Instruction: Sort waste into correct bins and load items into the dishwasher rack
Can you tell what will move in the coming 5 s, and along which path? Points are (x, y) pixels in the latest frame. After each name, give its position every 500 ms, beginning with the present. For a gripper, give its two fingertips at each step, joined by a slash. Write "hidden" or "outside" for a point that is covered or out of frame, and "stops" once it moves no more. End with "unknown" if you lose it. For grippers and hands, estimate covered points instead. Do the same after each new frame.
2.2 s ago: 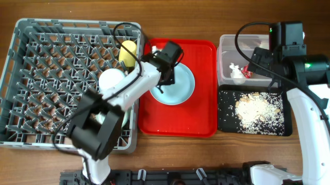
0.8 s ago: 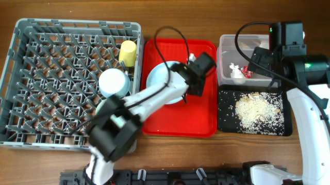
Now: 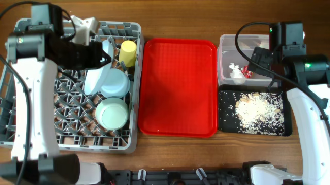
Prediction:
light blue plate: (98, 67) (93, 58) (93, 54) (95, 53) (97, 53) (97, 54) stops
robot's left gripper: (110, 60)/(110, 60) (100, 51)/(100, 51) (97, 39)/(97, 39) (94, 42)/(94, 42) (95, 42)/(95, 42) (87, 46)/(99, 35) (60, 37)/(80, 27) (47, 44)/(70, 29) stops
robot's right gripper: (259, 60)/(291, 69) (259, 60)/(291, 69) (259, 60)/(291, 69) (259, 60)/(291, 69) (259, 60)/(291, 69) (259, 60)/(291, 69) (259, 60)/(291, 68) (259, 60)/(291, 68) (259, 60)/(291, 68) (274, 74)/(314, 83) (292, 108)/outside

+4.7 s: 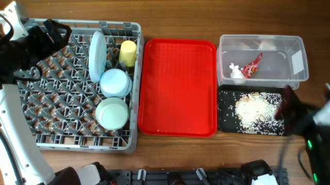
robot's left gripper: (47, 45)/(70, 30) (46, 45)/(70, 30) (46, 45)/(70, 30) (46, 45)/(70, 30) (46, 45)/(70, 30) (48, 44)/(72, 30) (57, 64)/(94, 61) (67, 94)/(101, 96) (74, 91)/(104, 93) (83, 99)/(110, 97) (86, 97)/(114, 99)
robot's right gripper: (287, 86)/(329, 96) (286, 97)/(322, 103) (234, 92)/(261, 89) (227, 97)/(252, 94) stops

